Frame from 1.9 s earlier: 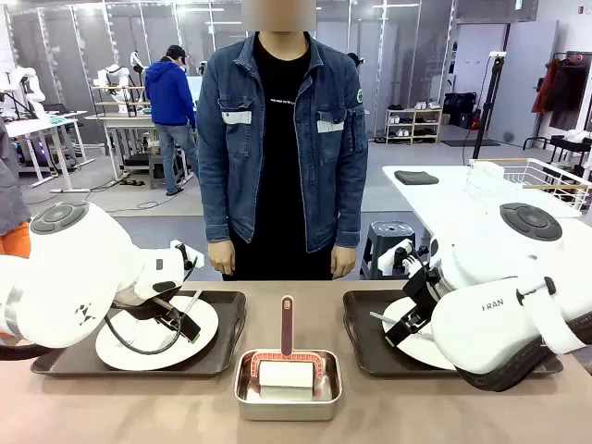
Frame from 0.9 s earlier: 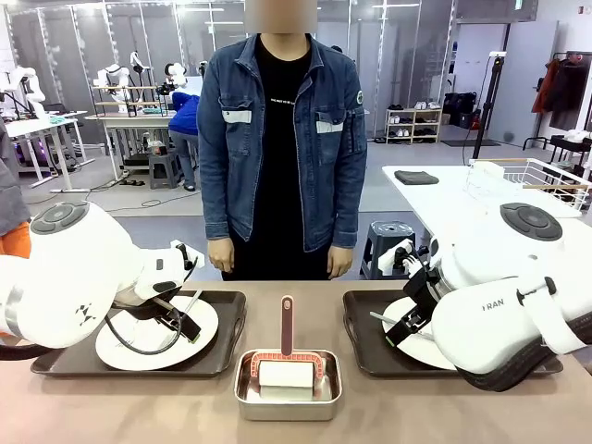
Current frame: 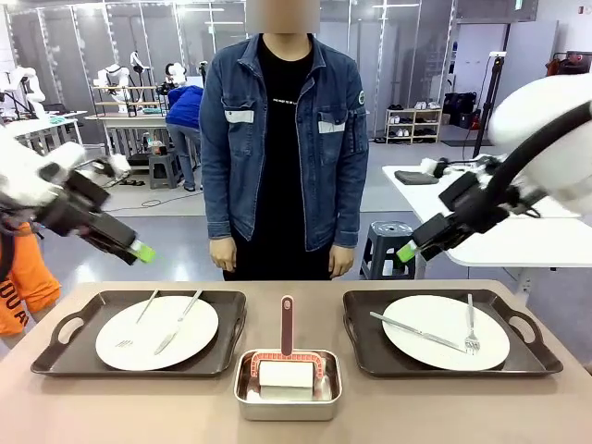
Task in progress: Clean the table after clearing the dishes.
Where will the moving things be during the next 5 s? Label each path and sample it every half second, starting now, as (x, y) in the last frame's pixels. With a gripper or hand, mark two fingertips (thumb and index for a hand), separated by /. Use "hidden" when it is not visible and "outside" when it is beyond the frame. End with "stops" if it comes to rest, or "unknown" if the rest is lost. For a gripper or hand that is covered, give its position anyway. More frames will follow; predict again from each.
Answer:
dark brown tray: (142, 334) (142, 334) (142, 334) (142, 334) (142, 334) (146, 330) (222, 290) (305, 246) (382, 207) (418, 199) (439, 200)
white plate: (157, 333) (157, 333) (157, 333) (157, 333) (157, 333) (159, 328) (230, 285) (308, 242) (381, 204) (414, 196) (433, 196)
silver fork: (138, 321) (138, 321) (138, 321) (138, 321) (138, 321) (139, 317) (206, 281) (292, 243) (379, 206) (414, 199) (433, 199)
silver knife: (179, 323) (179, 323) (179, 323) (179, 323) (179, 323) (180, 318) (242, 279) (313, 238) (379, 202) (410, 194) (430, 194)
hand on the left: (235, 266)/(230, 272) (238, 265)/(233, 271) (202, 264)/(196, 271) (165, 263)/(158, 270) (117, 281)/(108, 289) (96, 296)/(83, 303) (150, 275)/(142, 283) (248, 247)/(241, 255) (365, 217)/(358, 225) (414, 210)/(407, 219) (439, 210)/(433, 218)
hand on the right: (329, 270)/(331, 278) (332, 271)/(334, 279) (312, 265)/(313, 274) (292, 259)/(292, 268) (255, 280)/(262, 290) (238, 293)/(248, 303) (278, 257)/(288, 264) (319, 220)/(327, 225) (354, 187)/(360, 192) outside outside
robot's left gripper: (148, 257)/(136, 259) (25, 230)/(36, 253) outside outside outside outside outside outside outside (118, 202)/(117, 207) (171, 250)/(172, 240)
robot's right gripper: (424, 259)/(403, 256) (513, 262)/(517, 230) outside outside stops

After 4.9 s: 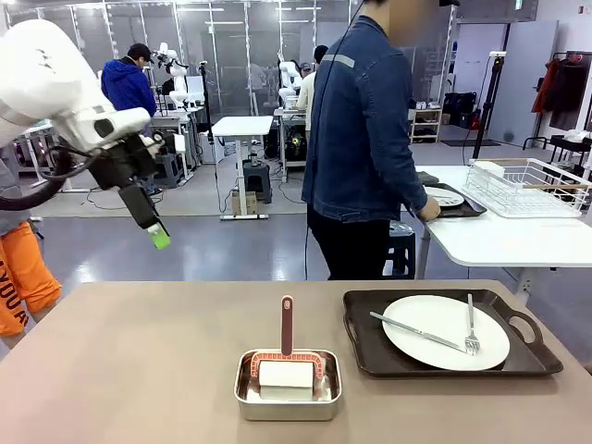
silver fork: (432, 199) (438, 199) (434, 197) (430, 194) (430, 191) (443, 164) (445, 155) (442, 152) (468, 146) (487, 158) hidden
pink lint roller: (287, 355) (287, 355) (287, 355) (287, 355) (287, 355) (287, 355) (287, 355) (286, 356) (286, 357) (286, 335) (241, 306)
dark gray cloth: (416, 177) (416, 177) (416, 177) (416, 177) (416, 174) (439, 151) (446, 150) (444, 153) (439, 154) (425, 161) hidden
hand on the left: (439, 210)/(433, 218) (438, 210)/(432, 218) (441, 200)/(435, 208) (444, 191)/(438, 198) (448, 188)/(441, 195) (448, 159)/(441, 170) (443, 154)/(437, 165) (437, 156)/(431, 166) (470, 148)/(465, 158) (497, 154)/(493, 163) (469, 177)/(463, 185)
robot's left gripper: (166, 247)/(168, 238) (165, 247)/(166, 238) (212, 261)/(221, 244) (253, 276)/(263, 263) (275, 292)/(283, 279) (288, 309)/(292, 299) (291, 329)/(292, 320) (285, 335)/(287, 328) (284, 335)/(285, 332) (285, 321)/(286, 319) (243, 272)/(240, 270)

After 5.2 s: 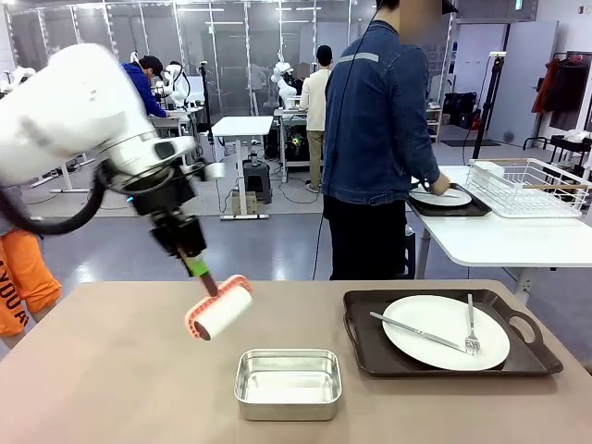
silver knife: (435, 194) (435, 194) (437, 183) (440, 170) (442, 162) (457, 150) (480, 154) (479, 167) hidden hidden hidden
pink lint roller: (212, 296) (206, 299) (201, 299) (204, 305) (210, 319) (192, 325) (128, 326) (70, 327) (47, 314) (53, 297) (52, 299)
dark gray cloth: hidden hidden (433, 158) (438, 163) (443, 160) (428, 160) hidden (410, 164) (416, 176) (426, 173) (439, 169)
hand on the left: (448, 187)/(440, 194) (440, 189)/(430, 197) (441, 176)/(438, 184) (438, 164)/(433, 173) (434, 164)/(427, 172) (453, 153)/(449, 164) (492, 142)/(485, 153) (487, 153)/(480, 163) (466, 181)/(457, 192) (451, 199)/(448, 207) (449, 184)/(444, 194)
robot's left gripper: (203, 275)/(198, 275) (191, 284)/(184, 285) (187, 278)/(180, 281) (195, 289)/(190, 294) (197, 306)/(193, 312) (176, 312)/(172, 318) (113, 314)/(108, 320) (58, 312)/(51, 317) (38, 297)/(29, 300) (46, 279)/(36, 281) (44, 283)/(34, 286)

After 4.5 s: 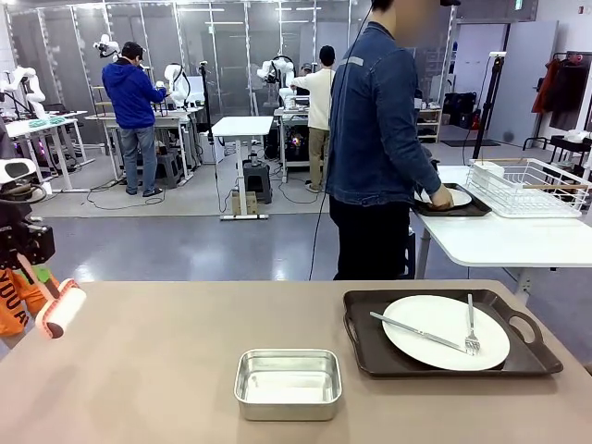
white plate: (441, 196) (444, 186) (447, 175) (454, 173) (457, 172) (452, 169) (464, 166) (538, 135) (556, 152) (552, 167) (551, 171)
pink lint roller: (53, 297) (52, 299) (51, 301) (103, 278) (198, 287) (210, 291) (248, 312) (281, 327) (288, 339) (287, 349) (282, 354)
dark gray cloth: (426, 173) (439, 169) (452, 165) (451, 165) (435, 169) (452, 162) (440, 175) (429, 173) (418, 179) hidden (416, 182)
hand on the left: (451, 199)/(448, 207) (449, 184)/(444, 194) (446, 169)/(440, 180) (447, 168)/(440, 179) (454, 167)/(448, 178) (448, 164)/(442, 175) (460, 164)/(453, 175) (532, 138)/(528, 151) (565, 135)/(561, 151) (567, 142)/(565, 157) (534, 169)/(534, 181)
hand on the right: (428, 154)/(432, 161) (435, 156)/(442, 161) (443, 158)/(451, 161) (440, 157)/(449, 159) outside (446, 155)/(458, 157) outside outside outside outside outside
robot's left gripper: (46, 279)/(36, 281) (44, 283)/(34, 286) (44, 283)/(34, 285) (89, 260)/(81, 258) (187, 271)/(185, 265) (209, 279)/(209, 271) (244, 298)/(246, 290) (277, 312)/(278, 305) (283, 321)/(285, 315) (283, 333)/(285, 328) (278, 334)/(279, 328)

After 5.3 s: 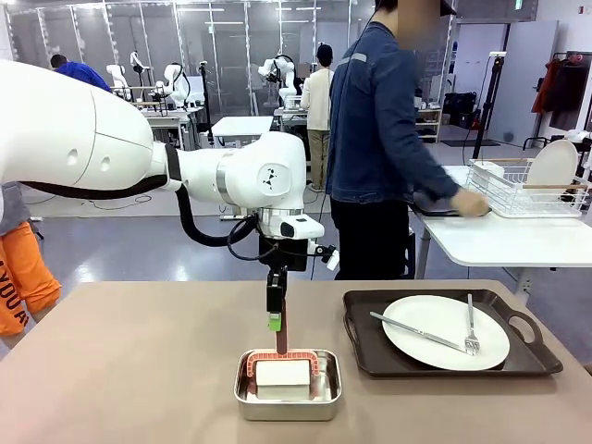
hand on the left: (487, 204)/(481, 215) (453, 214)/(446, 221) (420, 223)/(411, 228) (394, 229)/(385, 233) (379, 231)/(370, 235) (348, 236)/(340, 242) (303, 246)/(297, 252) (257, 255)/(253, 262) (239, 265)/(235, 272) (228, 274)/(223, 282) (238, 278)/(233, 285)
hand on the right: outside outside outside outside outside outside outside (341, 267)/(344, 275) (340, 272)/(343, 279) (339, 277)/(342, 285) (353, 275)/(357, 282)
robot's left gripper: (275, 331)/(279, 318) (275, 321)/(280, 305) (274, 314)/(279, 297) (274, 317)/(279, 300) (267, 293)/(272, 283) (136, 246)/(153, 257) (19, 283)/(41, 299) outside outside outside outside

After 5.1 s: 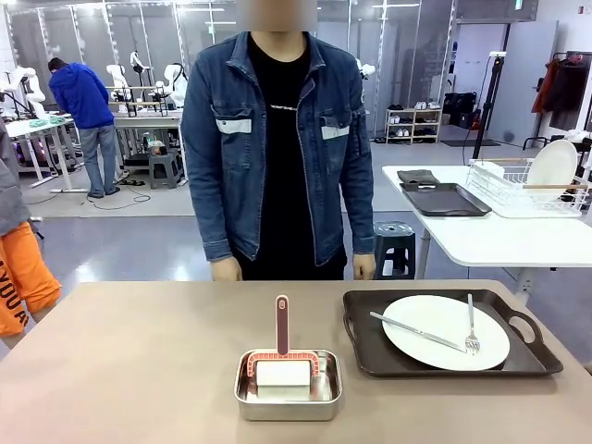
dark brown tray: (449, 333) (449, 333) (449, 333) (421, 315) (409, 276) (403, 234) (424, 194) (440, 194) (444, 197) stops
white plate: (446, 332) (446, 332) (446, 332) (422, 313) (413, 273) (409, 230) (424, 191) (435, 189) (440, 194) stops
silver fork: (472, 326) (472, 326) (472, 326) (444, 303) (428, 265) (416, 224) (422, 187) (430, 184) (435, 189) stops
silver knife: (419, 333) (419, 333) (419, 333) (404, 317) (402, 278) (404, 235) (427, 195) (440, 193) (445, 197) stops
hand on the left: (240, 278)/(236, 286) (295, 270)/(289, 279) (340, 290)/(331, 302) (329, 291)/(324, 301) (336, 265)/(330, 274) (351, 235)/(343, 243) (404, 203)/(396, 210) (430, 200)/(423, 208) (428, 207)/(420, 216) (435, 203)/(427, 212) (445, 196)/(438, 205)
hand on the right: (356, 275)/(361, 281) (425, 271)/(434, 276) (481, 293)/(495, 294) (452, 280)/(465, 279) (421, 247)/(431, 247) (394, 213)/(401, 214) (391, 180)/(397, 182) outside (402, 176)/(408, 179) outside outside
robot's right gripper: outside outside outside outside outside outside outside outside (436, 222)/(430, 221) (395, 263)/(388, 277) (400, 260)/(394, 272)

